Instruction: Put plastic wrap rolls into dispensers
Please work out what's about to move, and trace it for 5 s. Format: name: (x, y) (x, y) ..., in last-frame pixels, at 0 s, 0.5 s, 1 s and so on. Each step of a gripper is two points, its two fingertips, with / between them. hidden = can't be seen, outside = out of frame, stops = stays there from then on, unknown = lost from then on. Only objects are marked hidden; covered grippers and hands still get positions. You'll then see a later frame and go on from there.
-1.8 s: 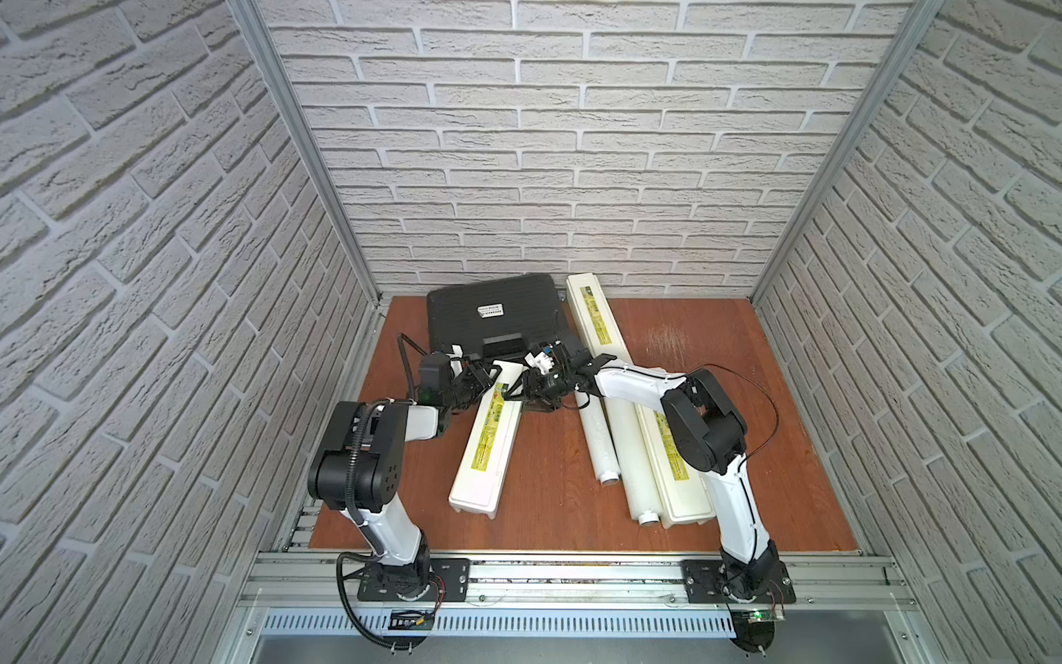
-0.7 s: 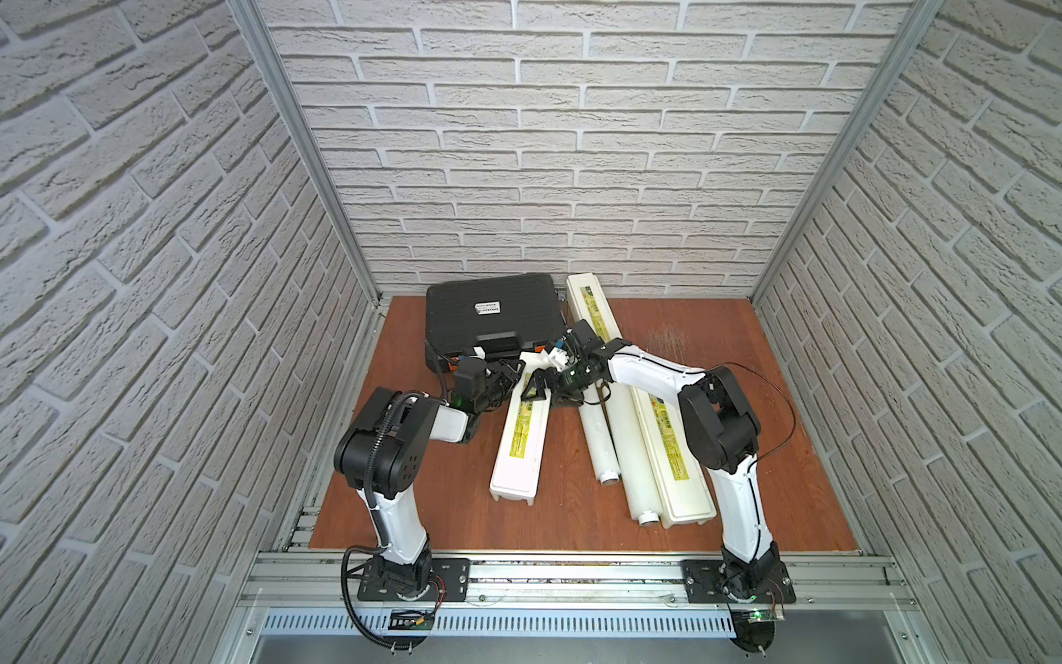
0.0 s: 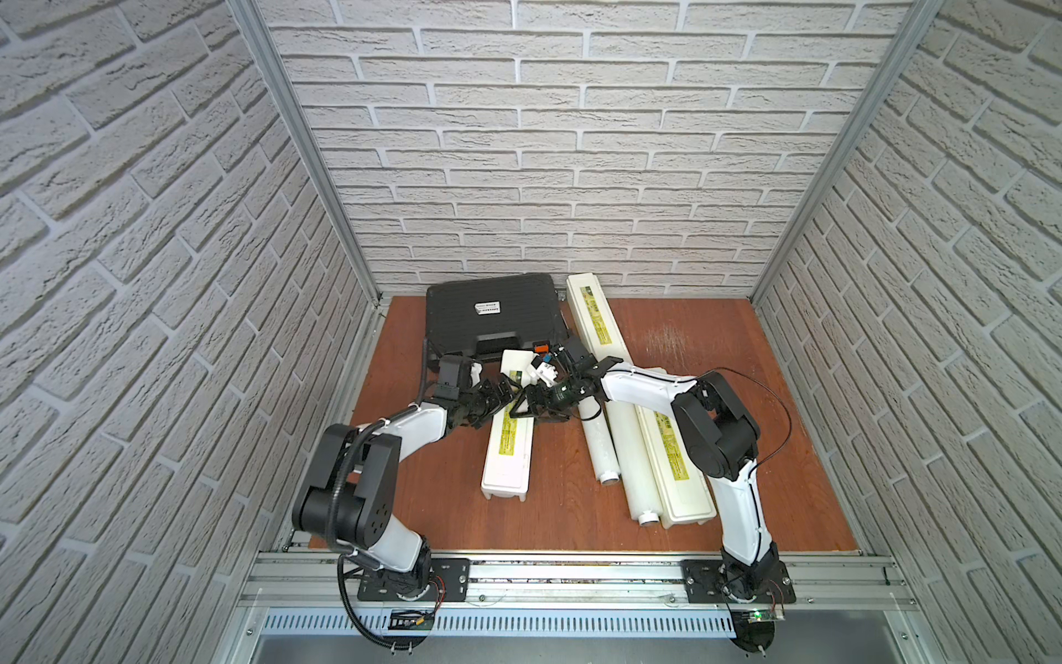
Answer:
robot's left gripper: (498, 410)/(522, 389) (487, 438)/(511, 419) (498, 470)/(520, 453) (508, 473)/(524, 459) (513, 471)/(528, 458) (517, 472)/(528, 460) (481, 473)/(505, 449) (453, 432)/(475, 409) (454, 438)/(476, 416) (466, 434)/(489, 411) (449, 426)/(472, 399)
robot's right gripper: (511, 417)/(533, 422) (512, 418)/(532, 424) (510, 413)/(530, 419) (509, 411)/(529, 418) (520, 432)/(539, 434) (529, 448)/(546, 450) (518, 457)/(537, 459) (507, 456)/(531, 457) (510, 427)/(540, 422) (490, 419)/(529, 409) (491, 424)/(528, 412)

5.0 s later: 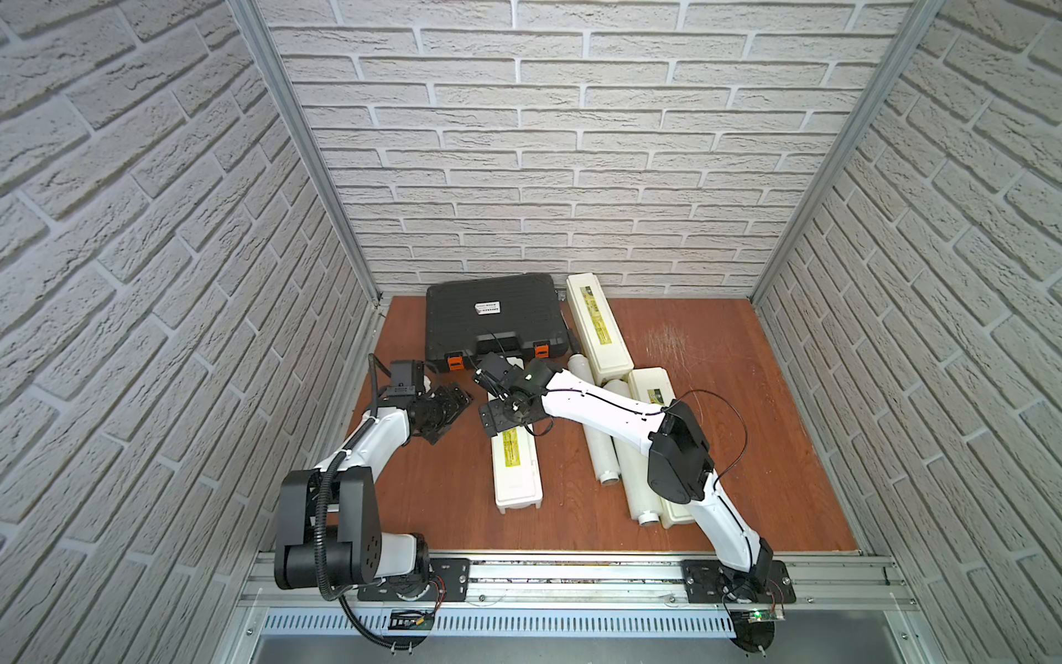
white dispenser with hinged lid: (513, 433) (514, 432) (514, 430) (518, 427) (528, 424) (529, 423) (489, 438) (470, 436) (469, 436) (484, 439) (491, 440)
robot's left gripper: (449, 425)/(472, 399) (450, 428)/(473, 402) (463, 423)/(487, 399) (483, 416)/(506, 393) (495, 408)/(520, 387) (466, 393)/(494, 371) (431, 428)/(456, 399) (427, 410)/(448, 383) (420, 391)/(445, 365) (436, 392)/(466, 370) (478, 378)/(513, 366)
robot's right gripper: (491, 425)/(529, 412) (491, 423)/(520, 415) (498, 415)/(524, 414) (498, 405)/(531, 408) (525, 402)/(551, 406) (536, 420)/(552, 424) (491, 436)/(505, 442) (463, 421)/(477, 430) (482, 421)/(517, 422) (525, 415)/(563, 407) (637, 411)/(679, 407)

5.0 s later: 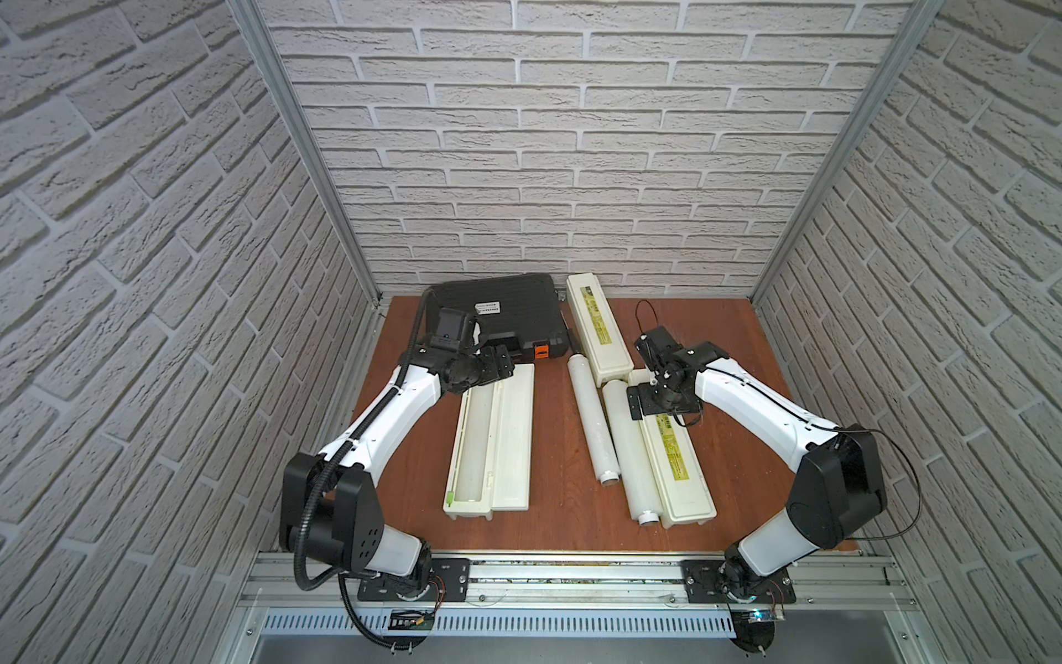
white dispenser base: (670, 448) (674, 448) (661, 453) (639, 452) (632, 448) (623, 438) (610, 421) (604, 408) (607, 400) stops
white dispenser lid with yellow label: (670, 445) (677, 445) (662, 450) (639, 448) (634, 444) (635, 431) (630, 414) (626, 402) (629, 395) stops
thin plastic wrap roll: (592, 420) (592, 420) (586, 420) (561, 420) (544, 420) stops
thick plastic wrap roll: (631, 452) (631, 452) (621, 452) (590, 452) (571, 452) (571, 452) (575, 452) (579, 452) (584, 452) (588, 452) (595, 453)
robot's left gripper: (478, 378)/(513, 366) (510, 375)/(546, 367) (516, 378)/(551, 370) (519, 380)/(554, 373) (522, 379)/(557, 371) (547, 381)/(574, 368) (566, 366)/(583, 353) (583, 358)/(594, 346) (598, 355)/(604, 341) (599, 348)/(608, 337) (594, 360)/(617, 351)
robot's right gripper: (637, 411)/(679, 407) (650, 432)/(691, 429) (639, 445)/(675, 445) (613, 439)/(654, 442) (612, 431)/(647, 433) (602, 417)/(633, 417) (593, 400)/(613, 403) (593, 385)/(607, 392) (597, 378)/(612, 386) (600, 373)/(614, 381) (600, 380)/(618, 389)

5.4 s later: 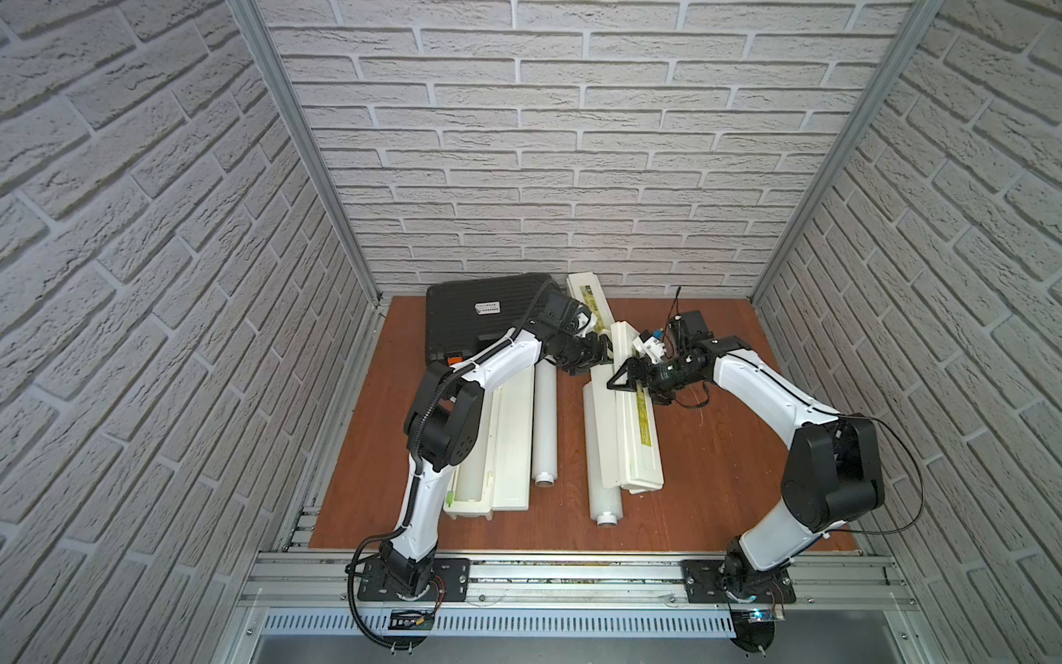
white dispenser base: (621, 412) (628, 414) (629, 415) (628, 419) (626, 432) (592, 456) stops
white dispenser lid with yellow label: (639, 405) (644, 409) (647, 410) (647, 413) (650, 420) (652, 417) (677, 408) (717, 434) (723, 441) (708, 431) (698, 429)
thick plastic wrap roll: (601, 453) (608, 453) (609, 453) (605, 453) (611, 455) (634, 463) (657, 473) (677, 481) (675, 481) (656, 475) (638, 471)
robot's left gripper: (601, 369)/(623, 361) (610, 374)/(630, 367) (610, 376)/(630, 369) (608, 382)/(628, 375) (598, 392)/(618, 386) (593, 402)/(604, 401) (587, 400)/(602, 400) (588, 399)/(603, 398) (589, 397)/(602, 394) (582, 407)/(592, 401) (582, 404)/(592, 397)
robot's right gripper: (607, 387)/(629, 398) (616, 392)/(640, 401) (617, 393)/(642, 402) (619, 396)/(642, 404) (618, 400)/(639, 412) (623, 399)/(647, 410) (655, 391)/(687, 401) (718, 415)/(755, 429) (710, 435)/(745, 444) (684, 414)/(717, 422) (677, 405)/(714, 413)

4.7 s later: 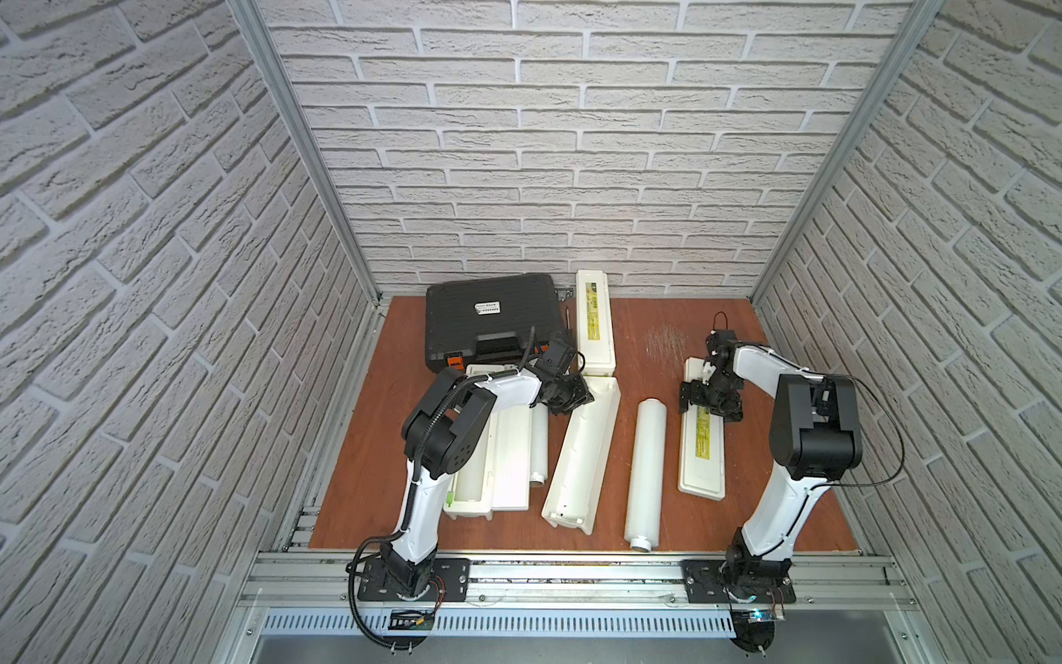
thick plastic wrap roll: (647, 473) (634, 470) (629, 468) (629, 468) (630, 469) (640, 460) (641, 446) (620, 450) (600, 453) (587, 453) (586, 450)
robot's left gripper: (583, 405)/(593, 399) (581, 405)/(594, 395) (579, 398)/(601, 384) (578, 385)/(604, 374) (561, 375)/(590, 365) (547, 397)/(575, 392) (546, 411)/(568, 409) (538, 395)/(560, 389) stops
robot's right gripper: (680, 412)/(717, 420) (676, 395)/(713, 405) (645, 421)/(684, 429) (615, 451)/(653, 457) (616, 459)/(645, 464) (627, 456)/(655, 459) (608, 417)/(637, 423) (574, 430)/(602, 438) stops

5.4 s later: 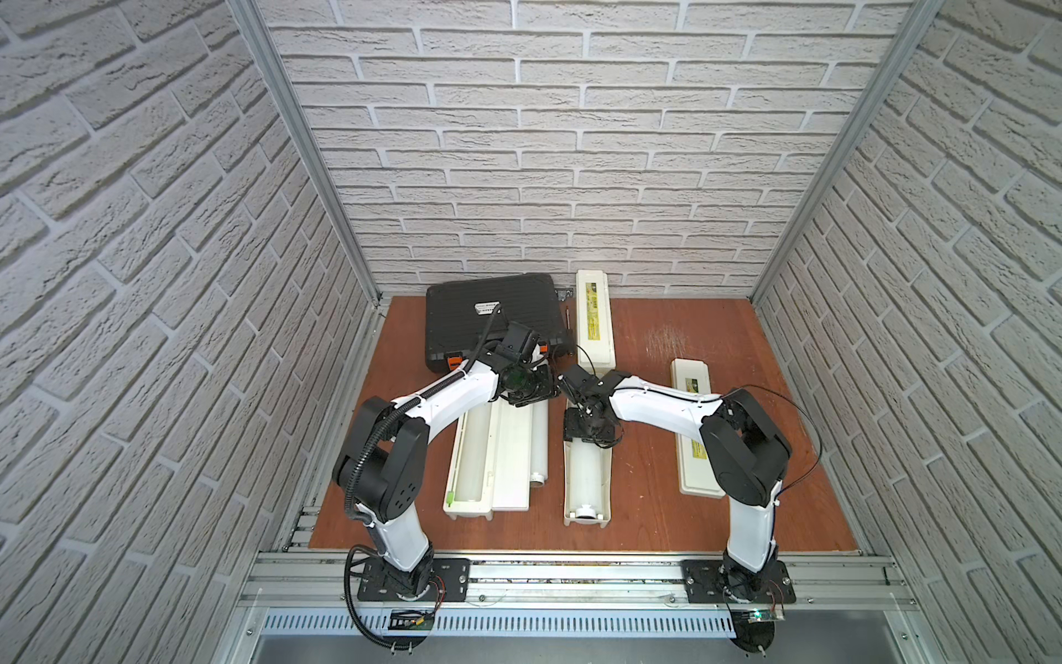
white dispenser lid with yellow label: (697, 427) (697, 427) (697, 427) (697, 427) (697, 427) (697, 427) (695, 427) (662, 430) (622, 433) (597, 435) (592, 435)
robot's left gripper: (539, 396)/(561, 390) (540, 396)/(562, 390) (542, 396)/(565, 390) (551, 395)/(574, 389) (550, 392)/(575, 386) (549, 391)/(575, 385) (548, 392)/(576, 386) (550, 394)/(579, 389) (549, 391)/(580, 389) (542, 417)/(577, 419) (553, 435)/(586, 446)
robot's right gripper: (569, 437)/(596, 439) (574, 439)/(601, 437) (568, 428)/(608, 425) (635, 380)/(677, 384) (676, 391)/(715, 400) (675, 391)/(712, 397) (675, 391)/(707, 396) (638, 386)/(671, 387) (591, 401)/(627, 402) (569, 393)/(604, 391) (567, 396)/(602, 394)

